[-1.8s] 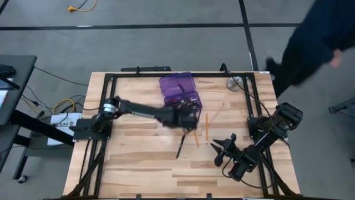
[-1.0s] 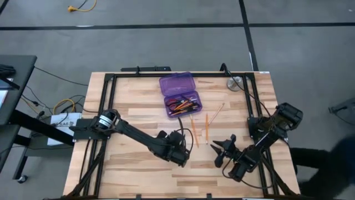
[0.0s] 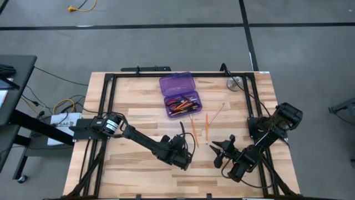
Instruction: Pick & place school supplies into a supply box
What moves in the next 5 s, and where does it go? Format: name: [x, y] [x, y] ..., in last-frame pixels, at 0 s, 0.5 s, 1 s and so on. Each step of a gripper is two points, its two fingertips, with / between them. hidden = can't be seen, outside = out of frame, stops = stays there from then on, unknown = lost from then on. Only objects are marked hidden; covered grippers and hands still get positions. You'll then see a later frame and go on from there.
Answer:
robot's left gripper: [178, 144]/[183, 147] [178, 145]/[182, 148] [179, 146]/[180, 146] [178, 139]/[179, 139] [182, 112]/[182, 112] [186, 105]/[186, 105] [182, 104]/[182, 105] [181, 103]/[181, 107] [184, 101]/[185, 107] [187, 106]/[189, 113] [177, 146]/[177, 155]

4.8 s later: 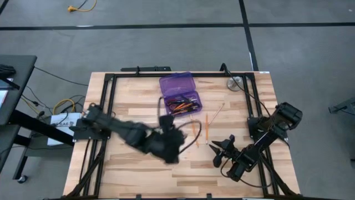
robot's left gripper: [182, 128]/[183, 136] [166, 151]/[165, 160] [155, 133]/[155, 140] [155, 133]/[154, 140] [155, 134]/[154, 141] [154, 131]/[155, 138] stops
robot's right gripper: [209, 145]/[211, 142] [207, 137]/[210, 135] [208, 129]/[211, 128] [210, 127]/[213, 125] [206, 123]/[209, 121] [215, 124]/[218, 121] [221, 115]/[220, 112] [214, 119]/[213, 115] stops

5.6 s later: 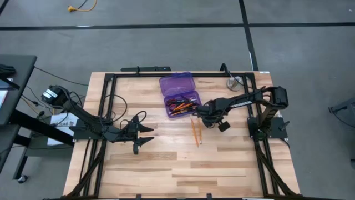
robot's right gripper: [216, 117]/[216, 117] [208, 108]/[208, 108] [184, 96]/[184, 96] [182, 102]/[182, 102] [183, 101]/[182, 99] [192, 102]/[193, 100] [200, 114]/[203, 112] [200, 121]/[202, 119] [202, 124]/[205, 122] [198, 125]/[202, 122] [198, 126]/[202, 123]

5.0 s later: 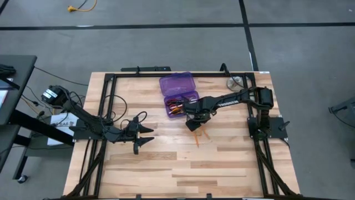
orange pencil: [201, 127] [204, 128] [207, 125] [212, 117] [207, 107] [193, 98] [192, 99] stops
robot's left gripper: [154, 131]/[155, 138] [154, 131]/[155, 138] [154, 131]/[155, 138] [154, 132]/[155, 138] [154, 131]/[155, 138] [154, 131]/[155, 137] [154, 130]/[155, 137] [154, 130]/[155, 137] [155, 136]/[154, 142] [150, 154]/[146, 161] [140, 159]/[135, 166]
robot's right gripper: [198, 126]/[202, 123] [201, 125]/[203, 123] [202, 123]/[202, 122] [211, 115]/[211, 115] [200, 100]/[200, 100] [186, 92]/[186, 92] [184, 100]/[184, 100] [184, 101]/[184, 98] [187, 106]/[189, 102] [186, 119]/[189, 116] [189, 126]/[193, 123]

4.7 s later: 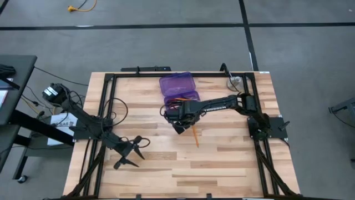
orange pencil: [195, 131] [195, 131] [195, 131] [194, 132] [196, 124] [196, 110] [186, 98] [186, 100] stops
robot's left gripper: [145, 160]/[141, 166] [137, 157]/[132, 164] [137, 156]/[132, 162] [137, 156]/[132, 162] [137, 156]/[132, 162] [138, 145]/[134, 153] [128, 132]/[125, 140] stops
robot's right gripper: [188, 124]/[192, 121] [189, 126]/[194, 123] [192, 130]/[196, 127] [193, 131]/[193, 131] [198, 137]/[198, 137] [199, 110]/[199, 110] [186, 97]/[186, 97] [183, 101]/[183, 101] [184, 102]/[184, 101] [183, 101]/[185, 95] [192, 89]/[196, 83]

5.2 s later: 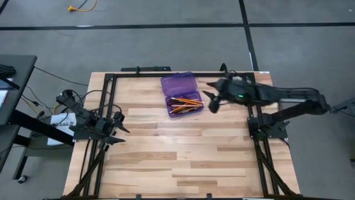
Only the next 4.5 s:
robot's left gripper: [130, 133]/[126, 141] [132, 130]/[129, 137] [133, 128]/[131, 135] [135, 129]/[133, 137] stops
robot's right gripper: [202, 90]/[205, 84] [216, 100]/[219, 94] [220, 112]/[221, 106] stops

